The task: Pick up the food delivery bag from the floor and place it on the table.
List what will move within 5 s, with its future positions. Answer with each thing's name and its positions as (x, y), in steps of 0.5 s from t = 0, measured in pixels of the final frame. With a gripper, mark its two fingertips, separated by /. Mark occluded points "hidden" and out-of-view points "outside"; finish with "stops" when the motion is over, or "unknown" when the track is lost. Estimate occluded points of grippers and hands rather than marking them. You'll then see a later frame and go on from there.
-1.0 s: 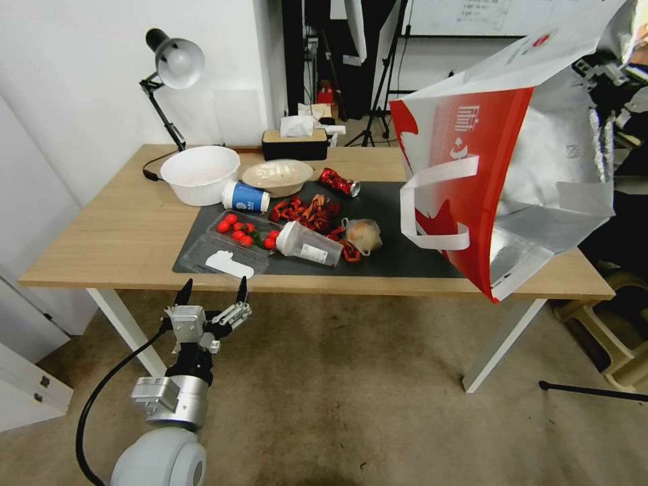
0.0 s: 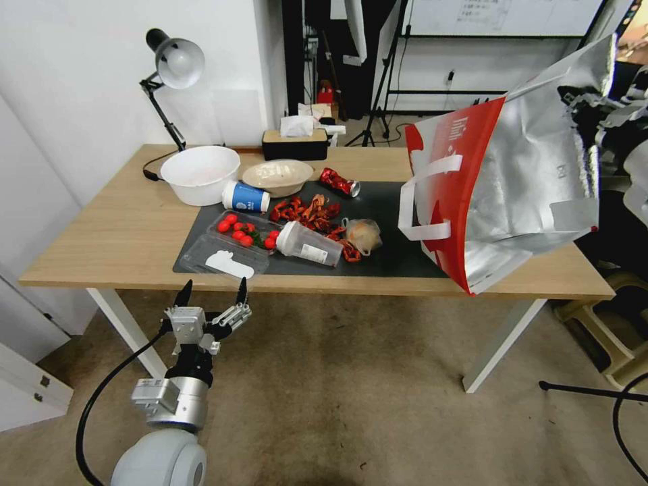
red and white food delivery bag: (503, 174) (500, 180) (495, 180) (488, 179) (476, 178) (465, 177) stops
robot's right gripper: (564, 87)/(564, 87) (559, 106)/(559, 106) (553, 121)/(552, 121) (549, 127)/(549, 127) (555, 132)/(537, 125) (582, 122)/(538, 107) (577, 115)/(528, 103) (560, 113)/(511, 106) (565, 124)/(504, 134) (549, 139)/(481, 160) (534, 232)/(470, 241)

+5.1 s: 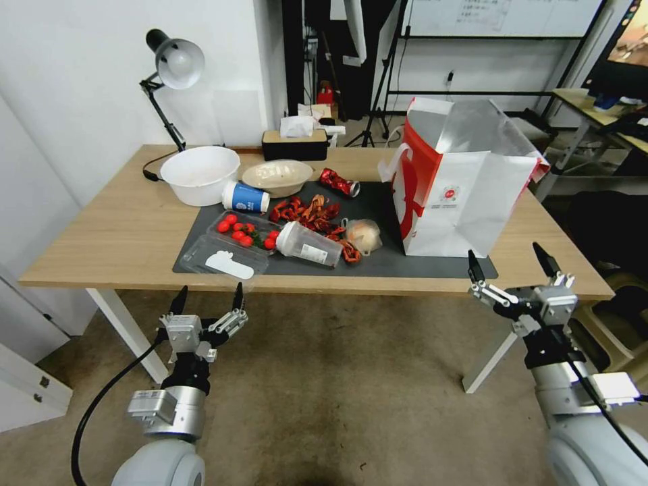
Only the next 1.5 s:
robot's right gripper: (534, 245)/(472, 252) (528, 288)/(470, 291) (517, 296)/(461, 300) (519, 297)/(462, 300)

